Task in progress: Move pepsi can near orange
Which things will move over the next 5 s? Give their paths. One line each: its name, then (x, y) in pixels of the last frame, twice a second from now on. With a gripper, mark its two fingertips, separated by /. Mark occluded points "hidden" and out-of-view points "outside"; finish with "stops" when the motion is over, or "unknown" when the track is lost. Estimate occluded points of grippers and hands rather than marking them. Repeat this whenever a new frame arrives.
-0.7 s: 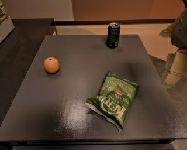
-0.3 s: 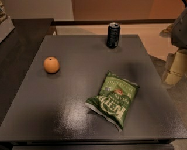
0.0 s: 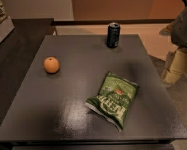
robot gripper with beige fingers: (165, 84)/(161, 33) (156, 74)/(159, 29) (146, 66)/(155, 26) (136, 57)/(149, 23) (127, 52)/(142, 23) (119, 47)/(136, 23) (113, 43)/(129, 22) (109, 40)/(122, 23) (108, 37)/(117, 26) (109, 36)/(114, 28) (109, 34)/(114, 27)

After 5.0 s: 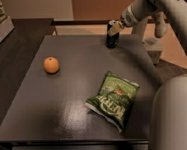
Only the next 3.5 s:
dark blue pepsi can: (113, 33) (104, 35) (95, 36) (84, 41) (75, 47) (71, 52) (69, 55) (70, 57)
robot gripper with beige fingers: (109, 34)/(114, 27) (100, 36)/(105, 28) (91, 38)/(96, 29) (81, 43)/(86, 33) (72, 50)/(77, 39) (68, 54)/(73, 44) (67, 57)/(71, 47) (67, 59)/(72, 48)

